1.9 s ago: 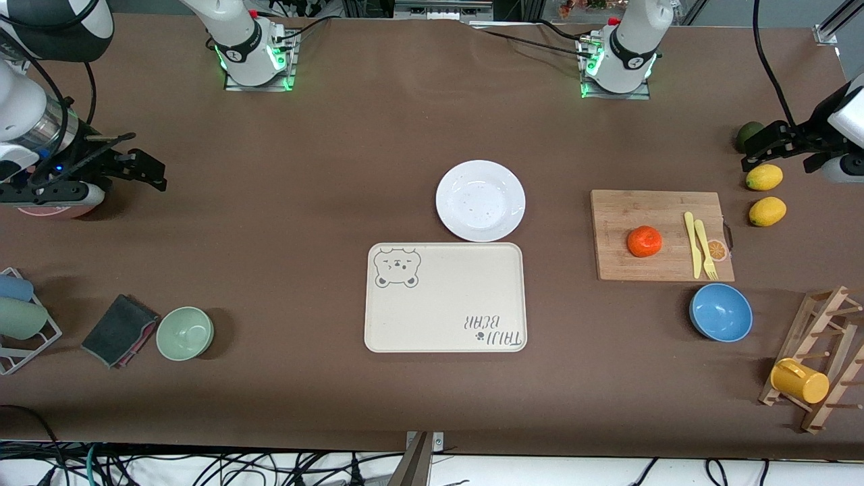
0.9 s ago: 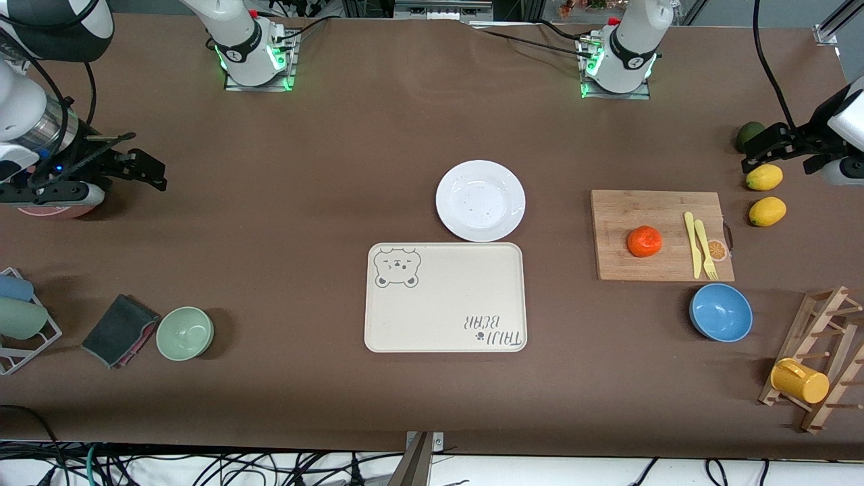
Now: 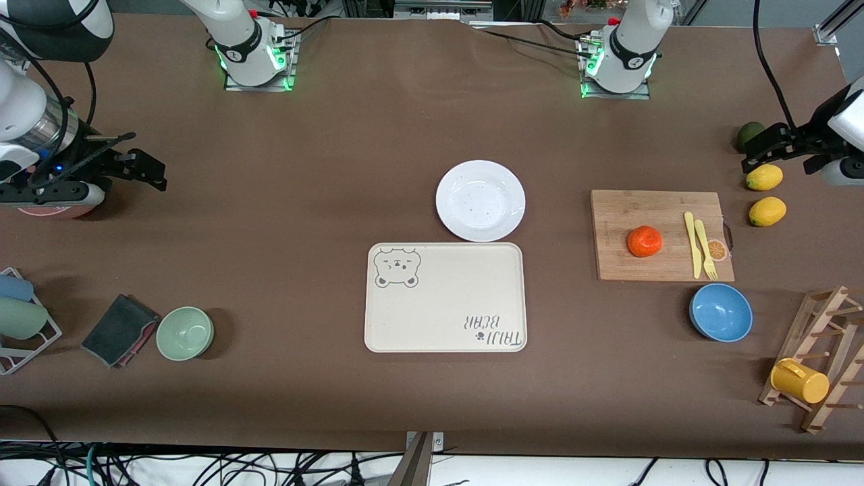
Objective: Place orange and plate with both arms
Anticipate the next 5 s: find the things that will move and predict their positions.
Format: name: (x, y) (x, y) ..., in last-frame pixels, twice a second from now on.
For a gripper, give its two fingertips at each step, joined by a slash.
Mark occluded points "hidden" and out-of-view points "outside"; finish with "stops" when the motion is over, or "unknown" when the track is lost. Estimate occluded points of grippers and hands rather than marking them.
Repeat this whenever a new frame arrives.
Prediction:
robot's left gripper: (746, 167)/(803, 168) (746, 168)/(803, 169) (745, 169)/(802, 169) (745, 169)/(802, 169) (745, 169)/(801, 170) (716, 195)/(767, 195) (684, 215)/(731, 216) (657, 244)/(699, 245) (646, 241)/(684, 242) (639, 242)/(676, 243) (634, 242)/(669, 242)

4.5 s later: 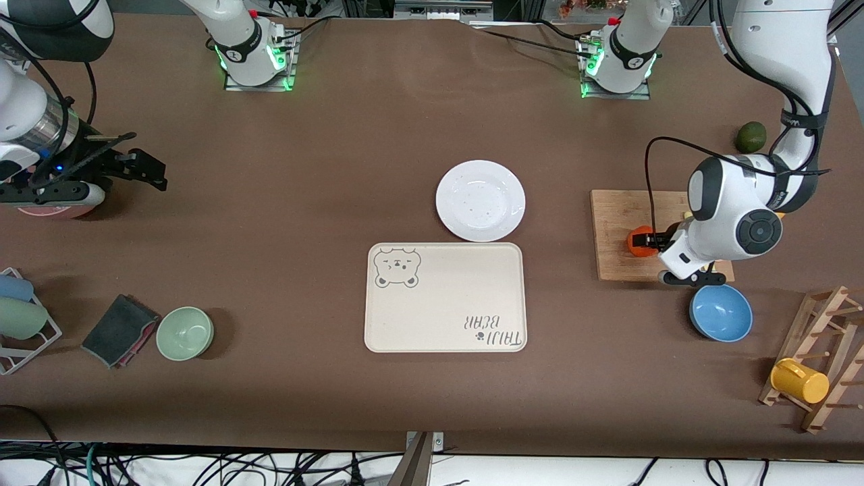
orange: (645, 242) (645, 242) (645, 242) (635, 239) (599, 232) (563, 224) (518, 206) hidden hidden hidden hidden
robot's left gripper: (639, 242)/(675, 243) (633, 242)/(669, 242) (631, 242)/(665, 242) (630, 242)/(659, 242) (627, 244)/(654, 244) (578, 242)/(605, 243) (502, 210)/(529, 208) (465, 190)/(492, 187) (460, 187)/(485, 185) (460, 193)/(486, 190) (467, 202)/(501, 196)
robot's right gripper: (113, 187)/(162, 186) (113, 187)/(162, 186) (107, 182)/(155, 182) (104, 182)/(152, 183) (116, 183)/(164, 182) (96, 172)/(145, 172) (85, 170)/(134, 172) (91, 167)/(139, 168) (107, 165)/(153, 165) stops

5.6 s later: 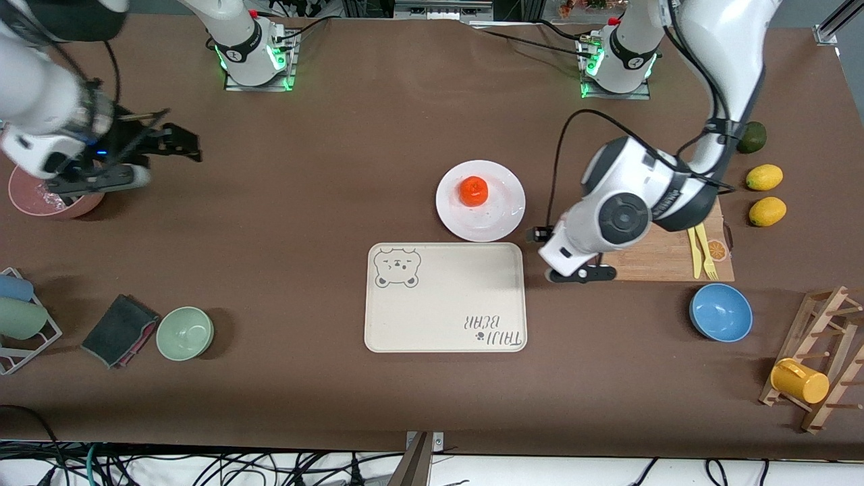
orange: (473, 192) (473, 192) (473, 192) (473, 192) (473, 192) (475, 192) (477, 192) (470, 198) (453, 210) (442, 257) (445, 282)
white plate: (481, 200) (481, 200) (481, 200) (481, 200) (481, 200) (482, 200) (484, 201) (477, 207) (460, 221) (451, 269) (453, 293)
robot's left gripper: (535, 235)/(574, 234) (597, 251)/(639, 252) (638, 241)/(684, 240) (690, 204)/(744, 202) (705, 182)/(761, 179) (712, 183)/(766, 180) (713, 191)/(766, 189) (712, 188)/(765, 191) stops
robot's right gripper: (148, 164)/(195, 158) (266, 169)/(303, 157) (384, 200)/(413, 195) (428, 200)/(451, 193) (428, 203)/(450, 196) (438, 205)/(451, 201) (443, 203)/(450, 201) (448, 203)/(449, 203) (426, 219)/(427, 219) (406, 267)/(407, 266) (417, 290)/(418, 289)

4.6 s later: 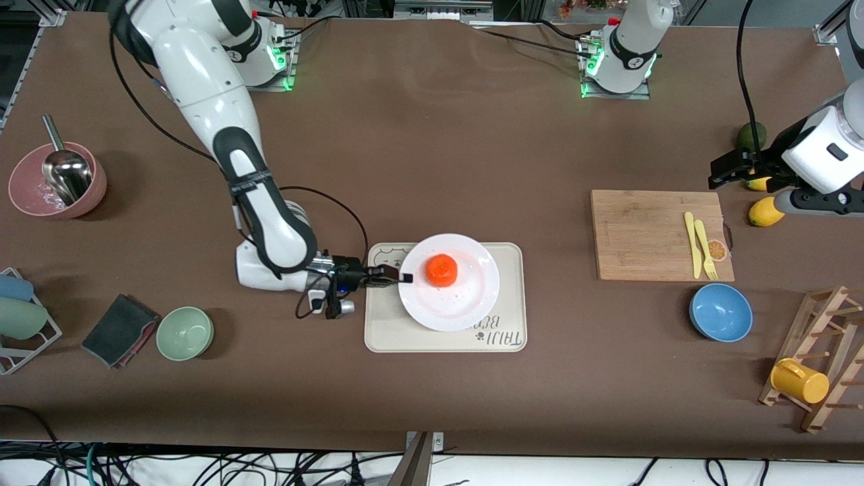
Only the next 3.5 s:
robot's right gripper: (411, 278)/(412, 278) (415, 291)/(417, 290) (376, 306)/(398, 288) (301, 296)/(332, 271) (165, 219)/(209, 198) (122, 164)/(171, 151) (99, 172)/(147, 167) (68, 173)/(121, 168)

